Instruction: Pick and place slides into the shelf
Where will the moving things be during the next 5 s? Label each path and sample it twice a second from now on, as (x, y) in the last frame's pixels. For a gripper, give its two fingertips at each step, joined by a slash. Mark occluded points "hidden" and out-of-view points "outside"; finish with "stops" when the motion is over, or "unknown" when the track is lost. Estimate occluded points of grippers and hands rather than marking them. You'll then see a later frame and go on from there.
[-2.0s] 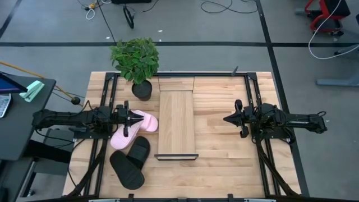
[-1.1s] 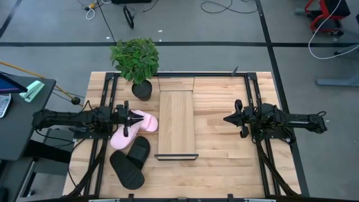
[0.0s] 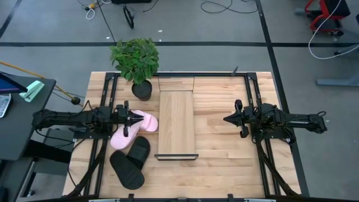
robot's left gripper: (144, 117)/(144, 119) (144, 117)/(144, 119) (144, 117)/(144, 119) (144, 117)/(144, 119) (141, 114)/(141, 117) (142, 117)/(142, 120) (146, 117)/(146, 120) (139, 114)/(140, 116) (136, 121)/(137, 122) (138, 122)/(138, 123) (139, 123)/(140, 125)
robot's right gripper: (224, 119)/(224, 119) (224, 119)/(224, 119) (224, 119)/(224, 119) (224, 119)/(224, 119) (224, 119)/(224, 118) (227, 117)/(227, 116) (221, 114)/(221, 114) (202, 116)/(202, 116) (197, 117)/(197, 117) stops

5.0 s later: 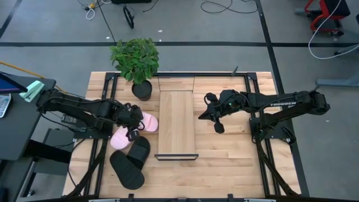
robot's left gripper: (139, 123)/(140, 125) (135, 121)/(137, 126) (132, 117)/(137, 124) (132, 121)/(138, 130) (132, 125)/(137, 135) (132, 143)/(134, 154) (138, 166)/(137, 177) (140, 176)/(140, 187) (138, 181)/(140, 189) (136, 186)/(139, 190) (137, 188)/(138, 190)
robot's right gripper: (199, 118)/(199, 118) (199, 119)/(199, 118) (200, 117)/(200, 113) (200, 118)/(200, 112) (200, 118)/(200, 111) (200, 118)/(200, 111) (200, 118)/(200, 112) (200, 118)/(200, 112) (200, 118)/(200, 111) (202, 116)/(202, 110) (203, 117)/(203, 111)

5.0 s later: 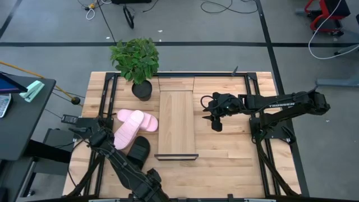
robot's left gripper: (137, 188)/(138, 190) (140, 187)/(141, 191) (142, 189)/(143, 191) outside (140, 190)/(140, 190) (136, 195)/(137, 196) (137, 194)/(141, 201) (136, 187)/(141, 194) (139, 180)/(143, 188) (134, 180)/(137, 184) (124, 193)/(125, 195)
robot's right gripper: (203, 117)/(203, 111) (203, 117)/(203, 111) (203, 117)/(203, 111) (203, 115)/(204, 109) (203, 121)/(204, 115) (204, 125)/(204, 119) stops

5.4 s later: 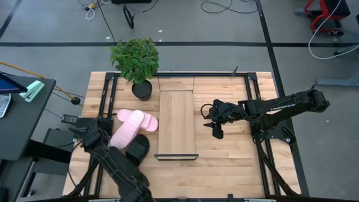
robot's left gripper: (124, 193)/(124, 193) (135, 177)/(136, 178) (134, 187)/(134, 187) (135, 183)/(136, 191) (130, 190)/outside (124, 184)/(126, 197) (123, 187)/(125, 195) (121, 189)/(124, 195) (146, 173)/(148, 177) (149, 163)/(149, 164) (144, 144)/(145, 145)
robot's right gripper: (204, 125)/(204, 119) (204, 125)/(204, 119) (204, 125)/(204, 119) (204, 125)/(205, 119) (204, 125)/(205, 119) (204, 125)/(205, 119) (206, 127)/(207, 121) (203, 130)/(203, 124) (197, 131)/(197, 125) stops

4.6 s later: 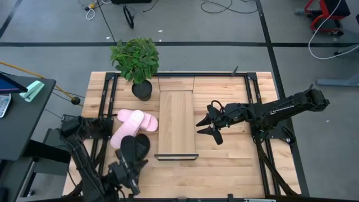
robot's left gripper: (148, 160)/(148, 160) (143, 139)/(144, 141) (135, 129)/(137, 130) (132, 127)/(135, 129) (133, 126)/(136, 128) (128, 127)/(132, 129) (128, 126)/(135, 130) (134, 133)/(143, 139) (137, 135)/(146, 141) (129, 138)/(139, 142) (127, 139)/(137, 145)

